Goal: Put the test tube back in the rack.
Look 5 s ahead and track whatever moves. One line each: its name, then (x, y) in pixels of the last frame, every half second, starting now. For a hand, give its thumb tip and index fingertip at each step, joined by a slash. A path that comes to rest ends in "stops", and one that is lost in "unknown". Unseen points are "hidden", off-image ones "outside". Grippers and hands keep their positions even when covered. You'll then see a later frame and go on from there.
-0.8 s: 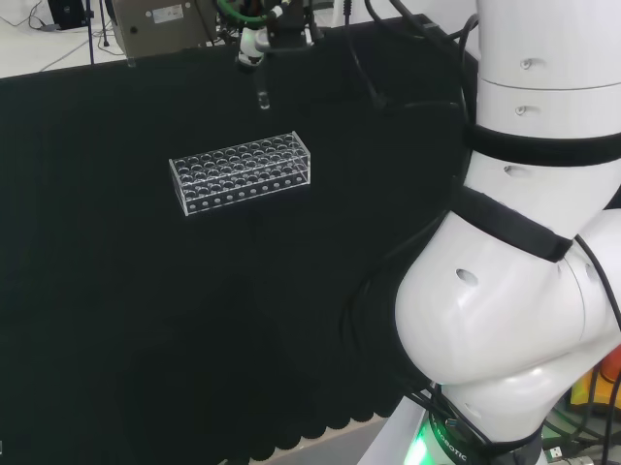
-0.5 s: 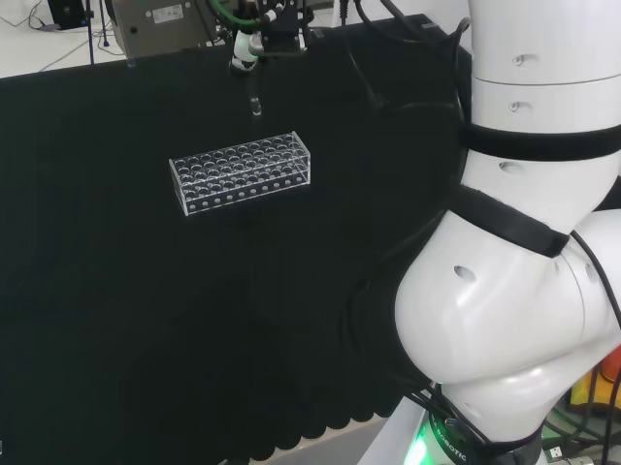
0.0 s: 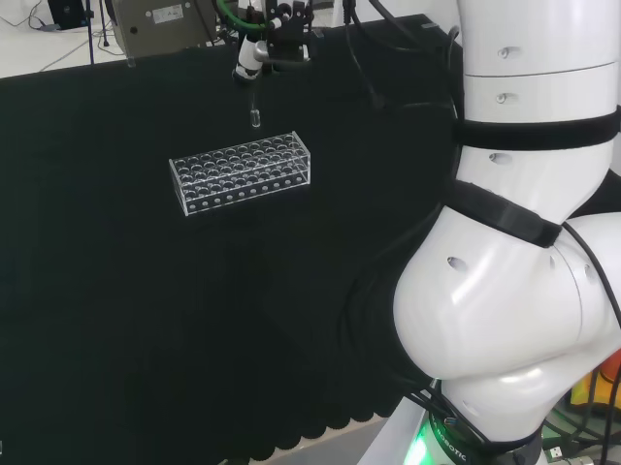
clear glass test tube: (253, 94) (255, 102) (252, 106) (249, 110) (246, 114) (251, 117) (252, 120) (252, 125) (252, 128) (253, 135) (253, 142)
robot hand: (245, 83)/(260, 79) (247, 91)/(262, 87) (245, 95)/(259, 91) (242, 99)/(257, 96) (240, 104)/(254, 100) (244, 106)/(258, 102) (245, 110)/(260, 106) (245, 114)/(259, 110) (244, 118)/(259, 114) (244, 125)/(259, 121) (243, 134)/(259, 128)

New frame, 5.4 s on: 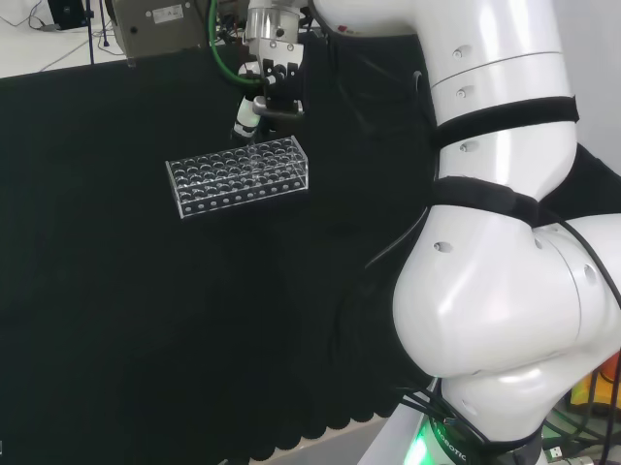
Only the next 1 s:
robot hand: (242, 140)/(259, 135) (239, 127)/(262, 121) (238, 118)/(264, 113)

